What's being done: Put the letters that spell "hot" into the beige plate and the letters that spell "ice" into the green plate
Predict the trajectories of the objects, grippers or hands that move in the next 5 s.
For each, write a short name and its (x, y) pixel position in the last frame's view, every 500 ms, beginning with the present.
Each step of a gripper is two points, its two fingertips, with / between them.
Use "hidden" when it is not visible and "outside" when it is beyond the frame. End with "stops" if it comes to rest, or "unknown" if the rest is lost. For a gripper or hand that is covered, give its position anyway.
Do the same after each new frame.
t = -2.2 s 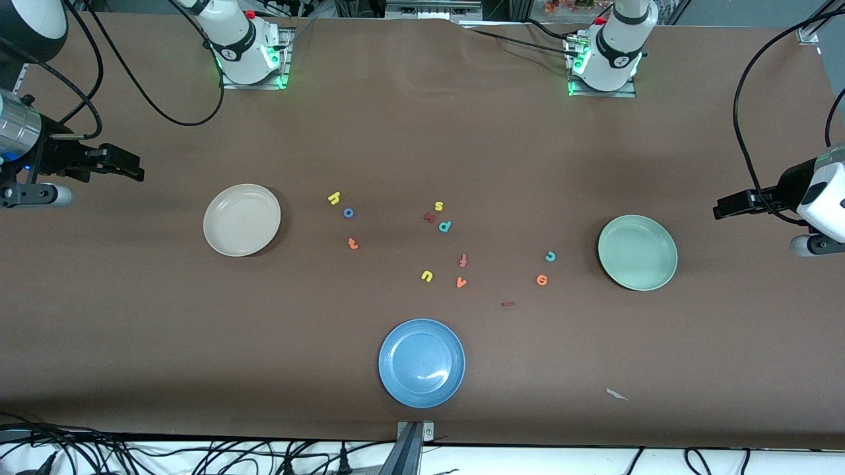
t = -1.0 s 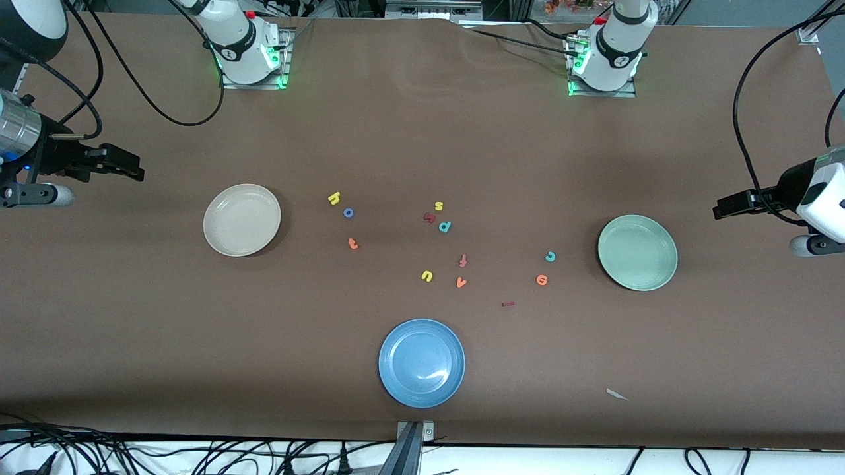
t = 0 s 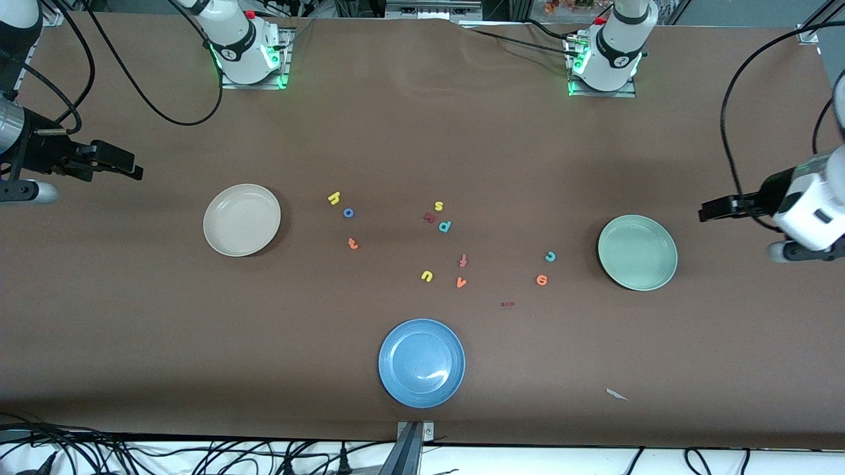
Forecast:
teal letter c: (551, 256) (551, 256) (551, 256) (551, 256) (551, 256) (551, 256) (552, 256) (584, 248) (617, 240) stops
robot's left gripper: (699, 216)/(746, 212) (620, 249)/(657, 238) (569, 272)/(596, 250) (557, 274)/(578, 252) (546, 267)/(563, 247) (541, 263)/(557, 246) (544, 259)/(551, 251) (550, 263)/(557, 256) (613, 242)/(622, 236) stops
robot's right gripper: (94, 177)/(140, 175) (96, 179)/(142, 177) (111, 184)/(156, 182) (144, 189)/(190, 188) (182, 194)/(227, 196) (210, 196)/(255, 197) (258, 206)/(300, 205) (283, 202)/(321, 200) (293, 199)/(328, 196) (304, 199)/(338, 194) (310, 206)/(342, 198)

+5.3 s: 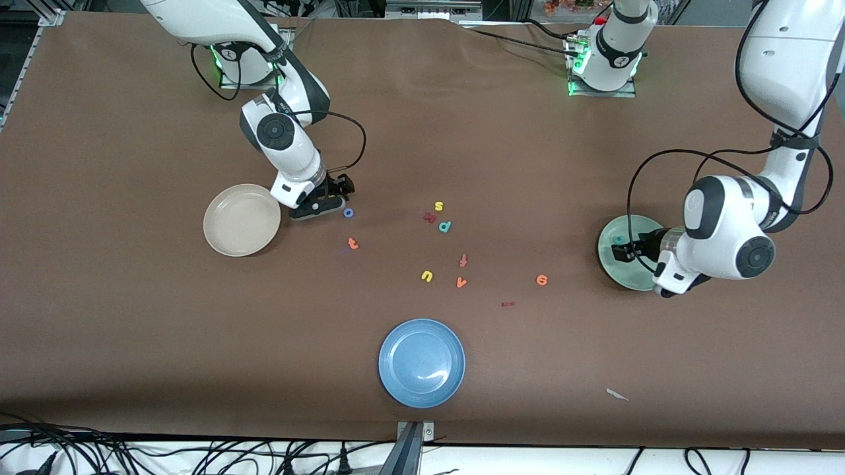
orange letter e: (541, 280) (541, 280) (541, 280) (541, 280) (541, 280) (541, 279) (545, 278) (572, 274) (612, 258) (639, 248) (638, 249)
robot's left gripper: (614, 248)/(638, 238) (589, 268)/(617, 246) (547, 290)/(570, 266) (531, 289)/(552, 268) (533, 285)/(548, 270) (537, 282)/(545, 274) (538, 282)/(545, 275) (581, 272)/(591, 266) (642, 247)/(653, 244) (635, 248)/(645, 245) (634, 256)/(662, 247)
robot's right gripper: (314, 207)/(346, 198) (321, 202)/(352, 193) (321, 199)/(351, 189) (325, 199)/(348, 192) (326, 200)/(344, 194) (328, 200)/(340, 197) (301, 202)/(313, 198) (240, 206)/(253, 201) (223, 208)/(249, 198) (230, 208)/(264, 196) (278, 211)/(311, 199)

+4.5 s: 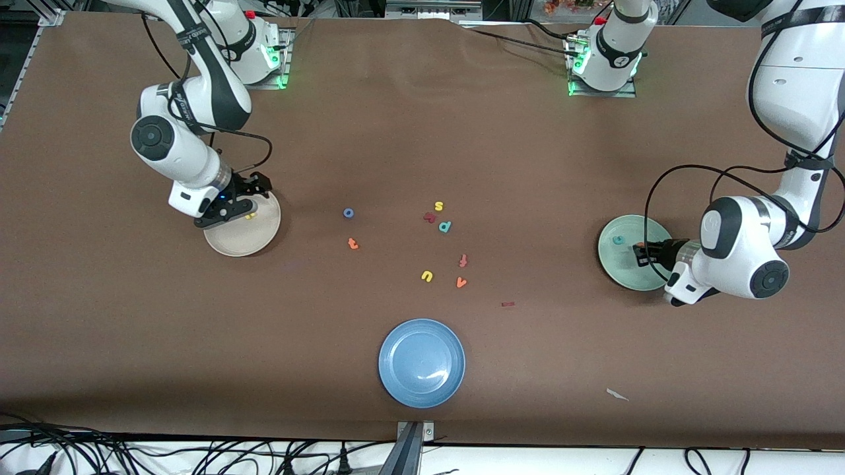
dark red letter i: (507, 303) (507, 303) (507, 303) (507, 303) (507, 303) (507, 303) (507, 303) (508, 309) (535, 300) (571, 283) (616, 259)
robot's left gripper: (635, 248)/(645, 245) (633, 258)/(663, 247) (574, 274)/(602, 250) (532, 304)/(546, 271) (514, 318)/(519, 284) (511, 328)/(514, 293) (507, 326)/(509, 300) (507, 318)/(508, 311) (511, 318)/(512, 314) (553, 299)/(555, 296) (617, 266)/(620, 263)
robot's right gripper: (233, 208)/(266, 196) (281, 211)/(314, 199) (316, 211)/(348, 200) (328, 209)/(358, 199) (330, 214)/(360, 204) (334, 217)/(361, 207) (338, 215)/(363, 206) (338, 216)/(360, 207) (343, 215)/(356, 210) (337, 218)/(346, 214) (262, 221)/(272, 217)

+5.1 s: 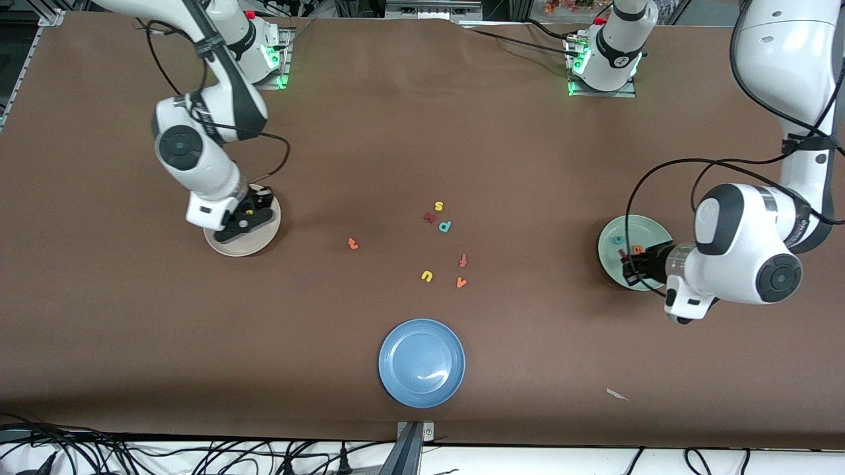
dark red letter i: (623, 255) (641, 232) stops
robot's left gripper: (622, 262)/(625, 259) (642, 238)/(645, 236) (636, 238)/(646, 234) (668, 245)/(702, 231) (712, 236)/(753, 224) (730, 237)/(773, 228) (721, 232)/(768, 227) (729, 229)/(778, 228) (733, 228)/(784, 230) (733, 228)/(783, 230) (732, 220)/(782, 221)
robot's right gripper: (253, 221)/(263, 216) (232, 217)/(255, 206) (248, 220)/(278, 206) (312, 230)/(342, 218) (336, 244)/(364, 232) (341, 244)/(365, 233) (341, 245)/(364, 234) (346, 245)/(361, 238) (348, 245)/(354, 242) (275, 245)/(281, 241) (209, 218)/(222, 211)

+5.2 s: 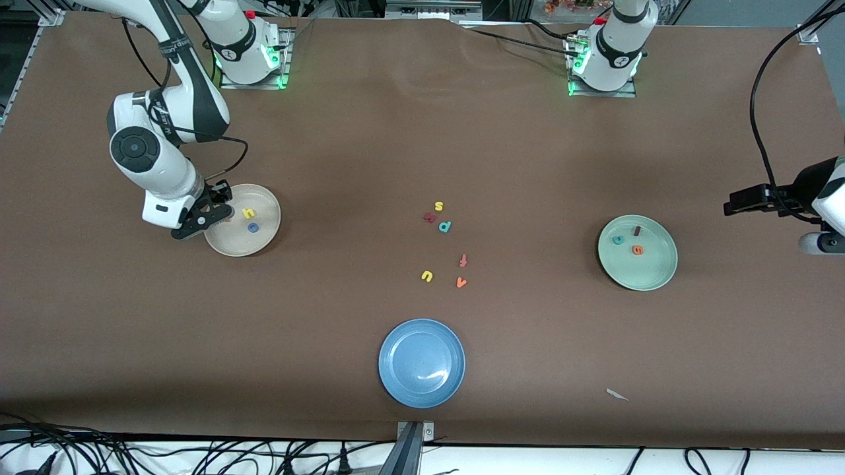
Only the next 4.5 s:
robot's left gripper: (725, 208)/(775, 210) (716, 200)/(765, 202) (723, 209)/(772, 210) (722, 209)/(772, 211) (729, 209)/(781, 211) (741, 215)/(794, 215) (737, 215)/(791, 215) (732, 215)/(785, 216) (730, 215)/(783, 216) (723, 216)/(776, 216)
robot's right gripper: (201, 217)/(223, 207) (190, 223)/(227, 208) (168, 218)/(210, 207) (116, 191)/(165, 183) (87, 171)/(140, 164) (97, 171)/(148, 163) (92, 171)/(143, 164) (69, 171)/(121, 166) stops

